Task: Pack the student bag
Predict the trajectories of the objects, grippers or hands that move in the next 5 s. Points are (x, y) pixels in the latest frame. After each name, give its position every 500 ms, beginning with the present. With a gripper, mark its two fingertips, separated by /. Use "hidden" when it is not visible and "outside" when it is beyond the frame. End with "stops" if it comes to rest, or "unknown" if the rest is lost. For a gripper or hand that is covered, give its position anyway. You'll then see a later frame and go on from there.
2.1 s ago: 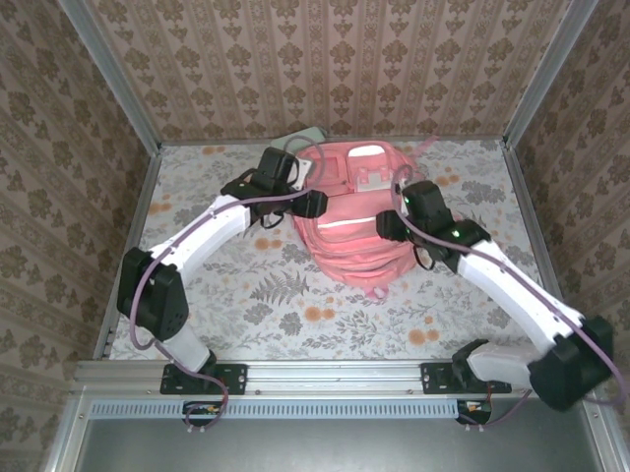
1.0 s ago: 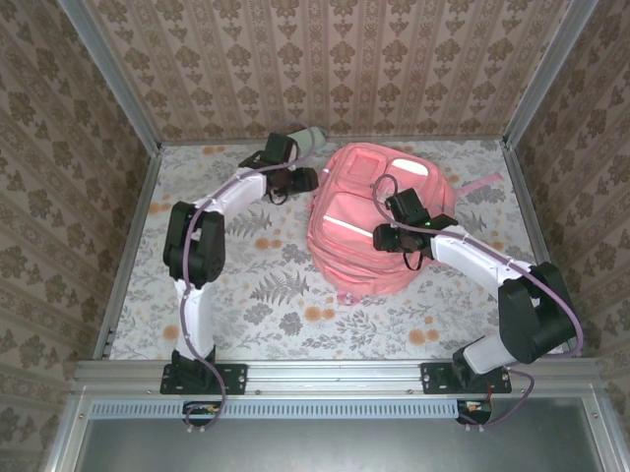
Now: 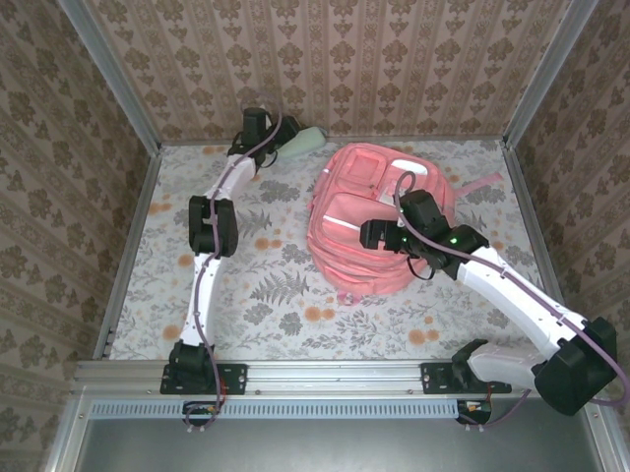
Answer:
pink backpack: (379, 217) (379, 217) (379, 217) (379, 217) (379, 218) (378, 219) (377, 221) (379, 224) (380, 229) stops
pale green pencil case: (299, 144) (290, 163) (286, 185) (286, 209) (286, 223) (285, 225) (285, 226) (294, 217) (320, 237) (344, 251) (351, 255)
robot's left gripper: (281, 136)/(295, 125) (273, 157)/(288, 146) (264, 209)/(281, 197) (253, 226)/(277, 217) (259, 230)/(286, 228) (263, 226)/(294, 232) (270, 233)/(291, 240) (264, 224)/(285, 224) (305, 251)/(324, 246) (327, 251)/(359, 242) (279, 242)/(310, 227)
robot's right gripper: (367, 233)/(402, 235) (367, 237)/(401, 239) (359, 236)/(393, 236) (344, 250)/(371, 232) (357, 251)/(365, 242) (362, 238)/(362, 238) (362, 235)/(362, 235) (376, 213)/(376, 213) (374, 195)/(374, 195) (373, 197)/(373, 197) (366, 209)/(369, 209)

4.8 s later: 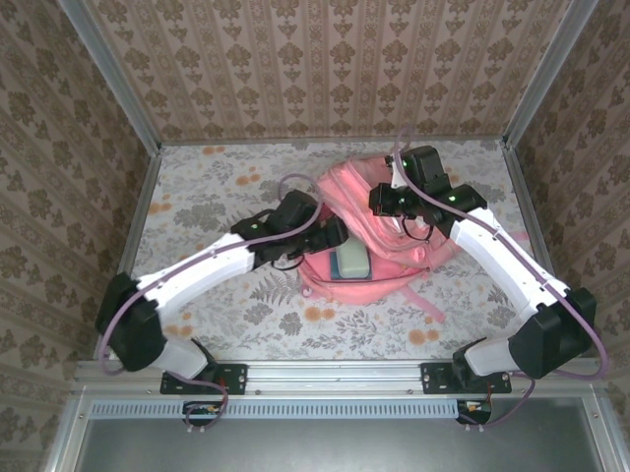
pink backpack: (380, 230) (377, 231) (377, 231) (368, 229) (355, 224) (348, 224) (345, 223) (345, 221) (346, 207) stops
robot's left gripper: (309, 245)/(341, 234) (263, 233)/(292, 217) (304, 212)/(328, 206) (313, 226)/(319, 225) (325, 262)/(344, 260) (290, 252)/(309, 249) (262, 245)/(280, 237) (279, 234)/(282, 233) (302, 259)/(305, 258) (269, 236)/(284, 228) (287, 228)/(292, 225)
robot's right gripper: (371, 200)/(371, 200) (366, 226)/(384, 227) (396, 265)/(410, 269) (401, 267)/(416, 271) (412, 223)/(428, 226) (395, 214)/(412, 216) (361, 261)/(377, 261) (369, 262)/(385, 263) (384, 233)/(401, 233) (368, 242)/(386, 239) (352, 262)/(369, 258)

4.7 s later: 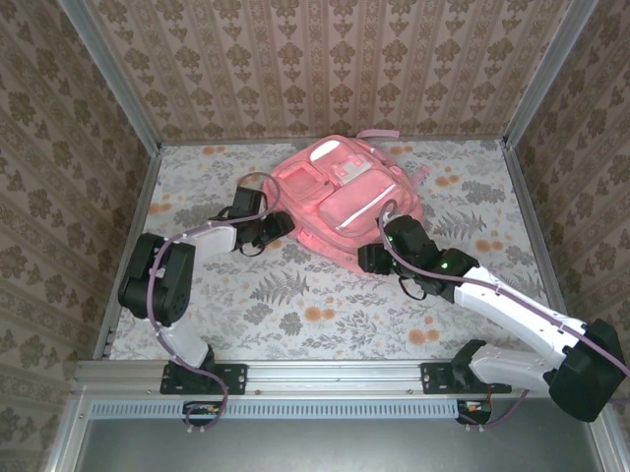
robot's left gripper: (275, 235)/(290, 226) (292, 225)/(292, 224) (305, 239)/(305, 239) (304, 241)/(305, 241) (304, 243)/(304, 243) (302, 243)/(302, 243) (300, 242)/(300, 242) (295, 240)/(295, 240) stops
robot's right gripper: (362, 254)/(380, 251) (335, 272)/(351, 267) (317, 289)/(330, 283) (327, 288)/(339, 281) (314, 275)/(327, 268) (320, 267)/(321, 267) (325, 266)/(325, 266) (330, 275)/(331, 275) (310, 276)/(318, 272) (308, 267)/(318, 263) (314, 259)/(314, 259)

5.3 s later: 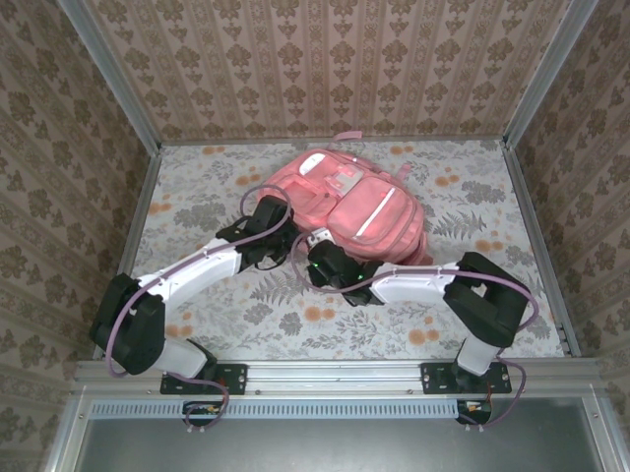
robot's left gripper: (296, 237)/(296, 236) (293, 233)/(293, 233) (294, 231)/(294, 231) (294, 230)/(294, 230) (295, 230)/(295, 230) (293, 230)/(293, 230) (292, 230)/(292, 230) (287, 232)/(287, 232) (294, 238)/(294, 238) (307, 254)/(307, 254) (308, 254)/(308, 254)
robot's right gripper: (317, 259)/(317, 259) (323, 262)/(323, 262) (298, 262)/(307, 259) (298, 253)/(311, 249) (306, 253)/(318, 249) (312, 245)/(313, 244) (323, 249)/(323, 249) (342, 256)/(342, 256) (358, 246)/(359, 246) (361, 249)/(372, 246) (336, 276)/(347, 271)

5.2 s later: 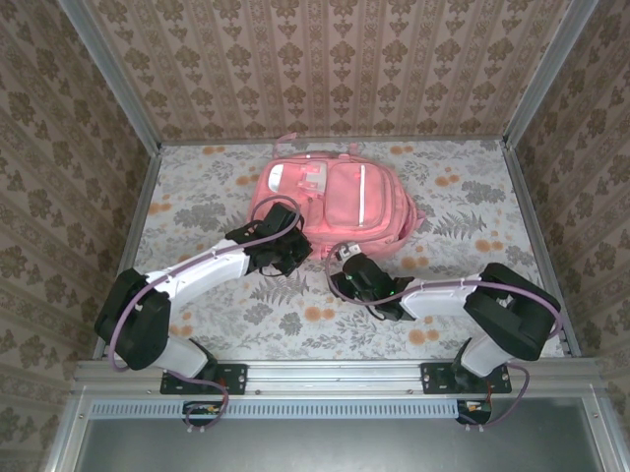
pink backpack: (334, 206) (334, 206) (333, 206) (330, 206) (317, 210) (301, 216) (298, 218) (299, 218) (300, 218) (298, 219) (294, 220)
robot's left gripper: (308, 254)/(308, 254) (307, 254)/(307, 254) (305, 254)/(305, 253) (298, 251)/(298, 250) (274, 253)/(274, 253) (250, 265)/(259, 251) (302, 284)/(313, 273) (322, 282)/(336, 268) (326, 269)/(338, 256) (333, 268)/(333, 268) (311, 274)/(311, 274)
robot's right gripper: (332, 277)/(343, 272) (324, 272)/(334, 268) (325, 262)/(325, 262) (341, 264)/(341, 264) (364, 265)/(364, 265) (362, 271)/(362, 271) (351, 279)/(351, 279) (353, 281)/(353, 281) (352, 280)/(352, 280) (352, 280)/(352, 280) (359, 271)/(359, 271)

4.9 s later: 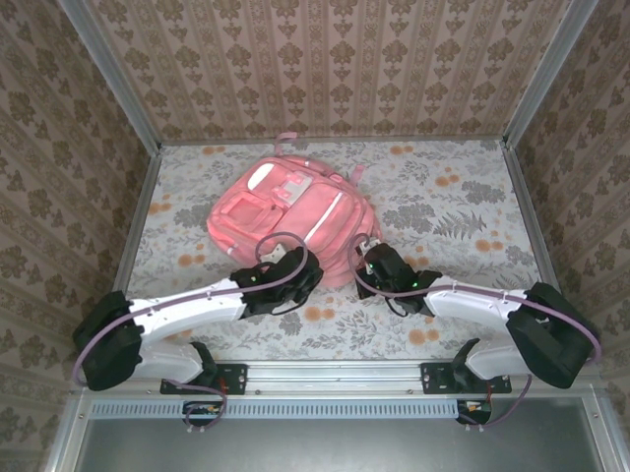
robot's left gripper: (316, 272)/(316, 272) (276, 294)/(276, 294) (269, 297)/(289, 273) (298, 265)/(304, 260) (259, 257)/(261, 256) (257, 284)/(269, 273) (276, 288)/(288, 272) (281, 279)/(281, 279) (272, 282)/(272, 282) (255, 287)/(256, 286) (255, 287)/(271, 265)
robot's right gripper: (360, 273)/(360, 273) (372, 259)/(372, 259) (374, 256)/(374, 256) (372, 261)/(372, 261) (335, 290)/(335, 290) (308, 298)/(308, 298) (309, 297)/(309, 297) (312, 294)/(312, 294) (337, 281)/(337, 281) (374, 256)/(374, 256) (355, 269)/(355, 269)

